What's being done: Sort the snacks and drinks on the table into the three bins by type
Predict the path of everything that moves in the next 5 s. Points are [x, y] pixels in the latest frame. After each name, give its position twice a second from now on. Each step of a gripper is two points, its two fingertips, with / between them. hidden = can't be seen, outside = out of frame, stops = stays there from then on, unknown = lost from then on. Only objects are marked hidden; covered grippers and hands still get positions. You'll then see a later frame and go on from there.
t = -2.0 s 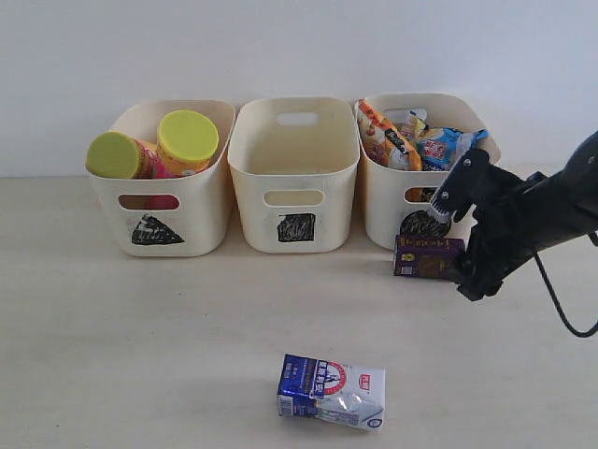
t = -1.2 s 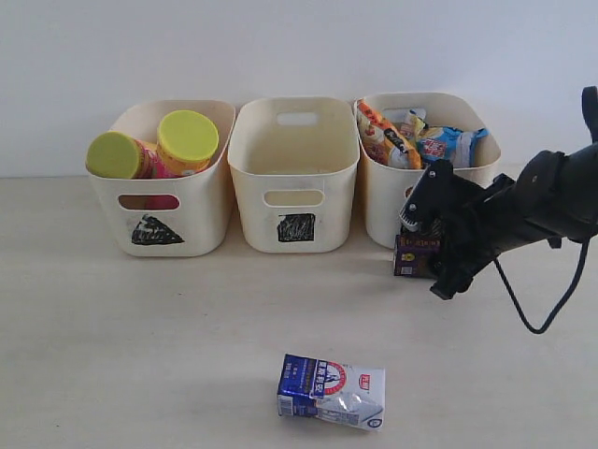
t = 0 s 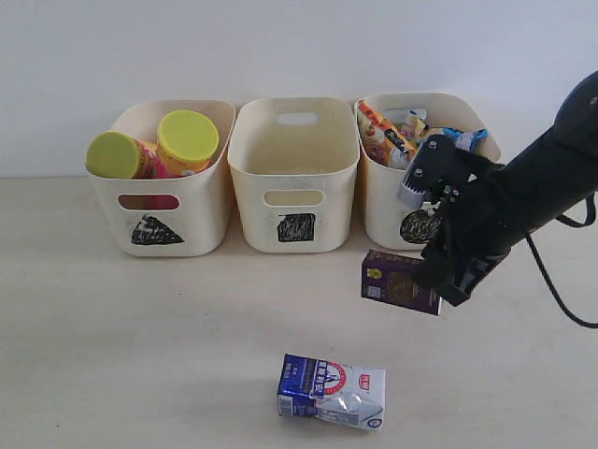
purple drink carton: [402, 283] [355, 134] [319, 82] [278, 188] stops
robot's right gripper: [414, 280]/[422, 261] [373, 121]/[390, 112] [329, 74]/[347, 73] [323, 112]/[342, 112] [332, 102]/[333, 102] [459, 101]/[459, 101] outside outside outside stops

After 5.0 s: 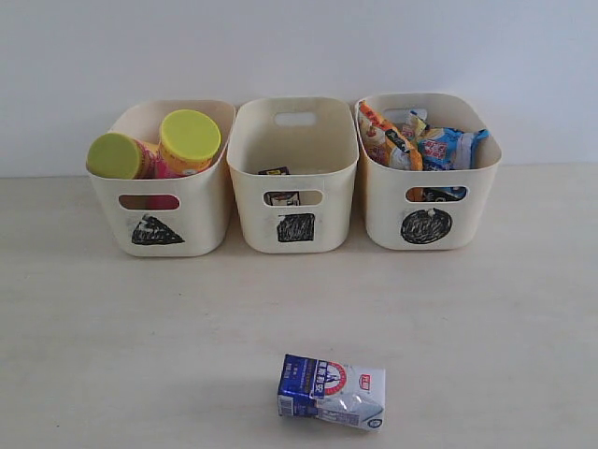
robot's left gripper: outside outside outside outside outside outside outside outside [109, 259]/[120, 261] [240, 283]/[278, 333] [315, 332]/[314, 447]

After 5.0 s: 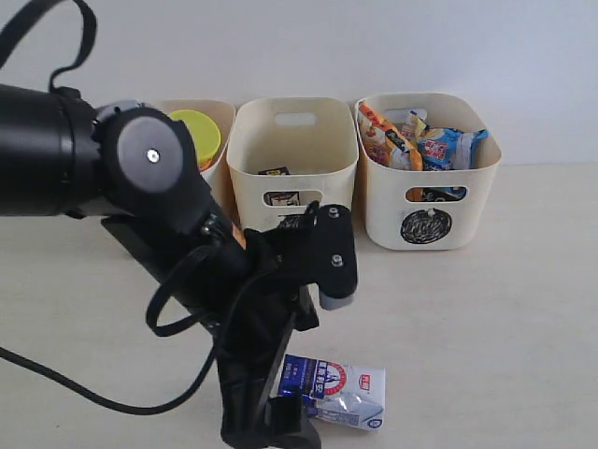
blue and white milk carton: [332, 392] [332, 392] [341, 371] [374, 159] [326, 66] [324, 102] [312, 159] [308, 178] [305, 196] stops
robot's left gripper: [315, 332]/[314, 447] [344, 350]/outside [343, 369]/[343, 416] [354, 95]/[385, 129] [314, 55]/[351, 56] [308, 103]/[340, 102] [295, 136]/[340, 134] [274, 86]/[277, 85] [24, 69]/[28, 67] outside outside

